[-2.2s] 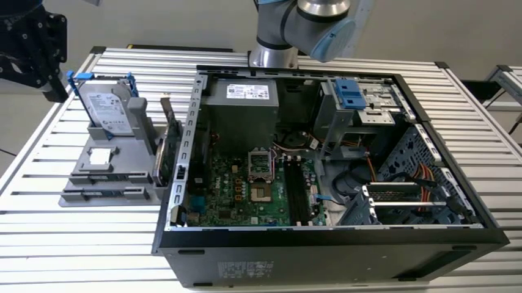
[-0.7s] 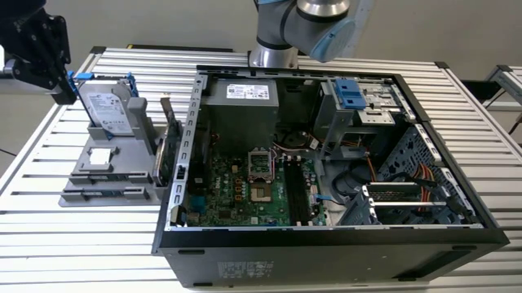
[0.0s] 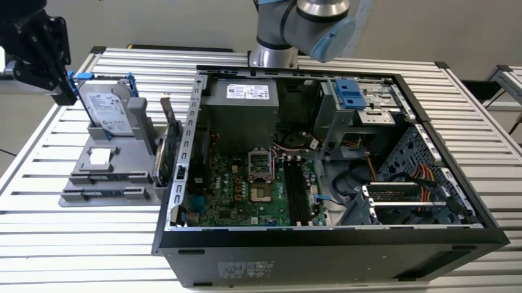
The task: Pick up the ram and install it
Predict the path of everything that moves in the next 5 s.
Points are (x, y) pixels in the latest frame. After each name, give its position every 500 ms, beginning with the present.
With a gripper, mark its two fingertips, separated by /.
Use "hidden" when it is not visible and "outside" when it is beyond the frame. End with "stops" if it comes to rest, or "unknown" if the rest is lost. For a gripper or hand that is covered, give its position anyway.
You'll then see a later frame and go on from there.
gripper: (68, 101)/(68, 101) (68, 102)/(68, 102) (68, 106)/(68, 106) (74, 81)/(51, 124) (74, 82)/(51, 125) (75, 83)/(51, 126) (76, 85)/(53, 128) (77, 87)/(54, 130) (78, 89)/(55, 132) stops

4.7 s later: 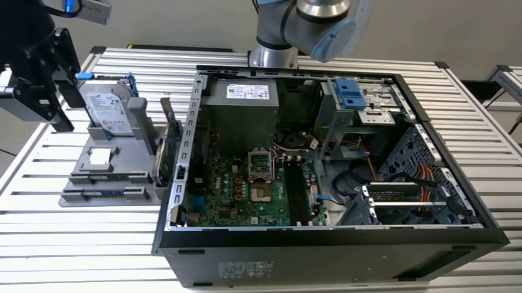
gripper: (79, 91)/(57, 134) (80, 93)/(58, 136) (80, 94)/(59, 137) (81, 95)/(59, 138) (81, 97)/(60, 139) (82, 98)/(61, 140) (82, 99)/(62, 141) (83, 100)/(62, 142) stops

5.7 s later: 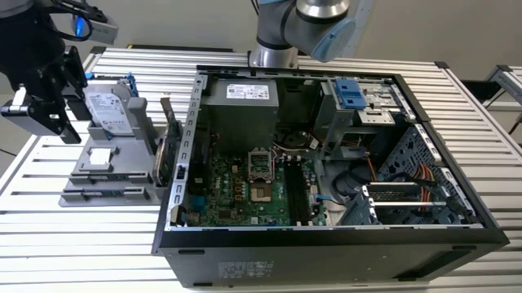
gripper: (85, 104)/(65, 147) (86, 105)/(66, 148) (86, 106)/(66, 149) (87, 107)/(67, 150) (87, 108)/(67, 150) (88, 109)/(68, 151) (88, 110)/(69, 152) (89, 112)/(70, 154) (90, 114)/(71, 156) stops

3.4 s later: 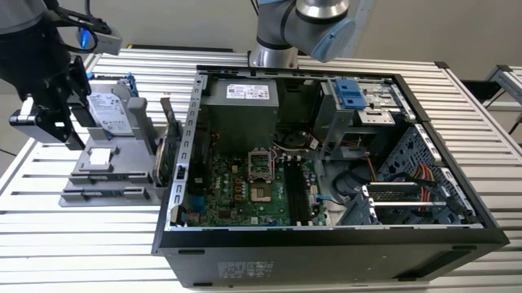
gripper: (89, 111)/(70, 153) (90, 113)/(71, 155) (90, 114)/(71, 156) (91, 116)/(72, 158) (92, 118)/(73, 160) (93, 120)/(74, 162) (93, 121)/(75, 163) (93, 123)/(76, 165) (94, 125)/(76, 167) (95, 127)/(78, 169) (96, 129)/(79, 171)

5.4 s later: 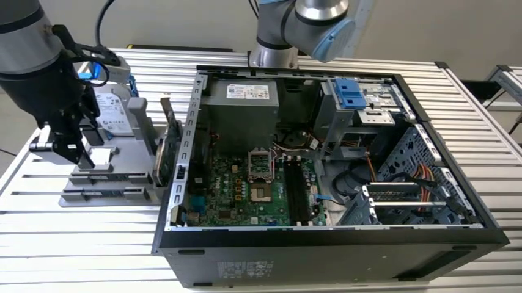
gripper: (97, 131)/(80, 173) (97, 133)/(80, 174) (98, 134)/(81, 176) (99, 136)/(82, 177) (100, 137)/(82, 178) (101, 139)/(83, 180) (102, 140)/(83, 181) (103, 141)/(84, 182) stops

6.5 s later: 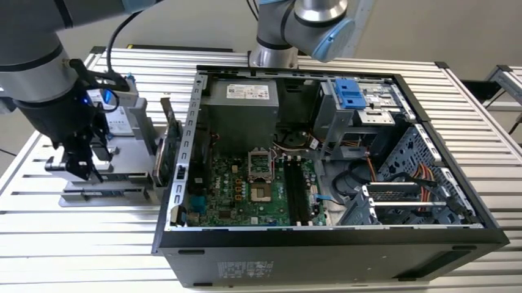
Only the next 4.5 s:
gripper: (106, 147)/(89, 188) (106, 148)/(90, 189) (107, 150)/(91, 191) (107, 152)/(92, 193) (107, 153)/(92, 194) (108, 154)/(93, 195) (108, 155)/(93, 196) (108, 157)/(93, 198) (109, 160)/(94, 202) (111, 164)/(96, 205)

